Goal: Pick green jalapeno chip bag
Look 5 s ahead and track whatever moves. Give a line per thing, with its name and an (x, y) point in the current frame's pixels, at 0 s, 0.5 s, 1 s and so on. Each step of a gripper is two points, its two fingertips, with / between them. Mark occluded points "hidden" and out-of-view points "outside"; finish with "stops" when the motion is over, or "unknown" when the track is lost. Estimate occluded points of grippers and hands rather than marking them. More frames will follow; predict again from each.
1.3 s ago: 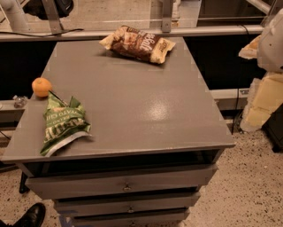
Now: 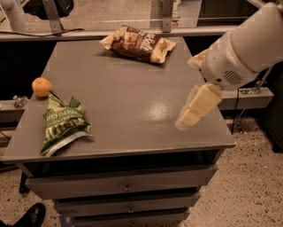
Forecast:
green jalapeno chip bag: (65, 124) (65, 124) (65, 124) (65, 124) (65, 124) (65, 124) (63, 123) (62, 122) (61, 121) (68, 112) (80, 95)
robot gripper: (180, 127)/(188, 63) (137, 127)/(155, 71) (114, 125)/(137, 73) (99, 122)/(126, 71) (80, 125)/(110, 74) (58, 131)/(90, 79) (49, 132)/(77, 86) (45, 130)/(66, 94) (45, 127)/(58, 102) (54, 112)/(63, 99) (70, 91)/(76, 83)

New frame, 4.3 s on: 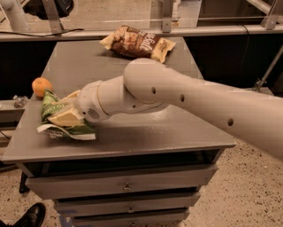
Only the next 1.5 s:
green jalapeno chip bag: (64, 117) (76, 101) (86, 81) (92, 67)
robot gripper: (49, 119)/(58, 105) (65, 98)/(72, 88) (77, 76)/(84, 68) (84, 61)/(92, 53)

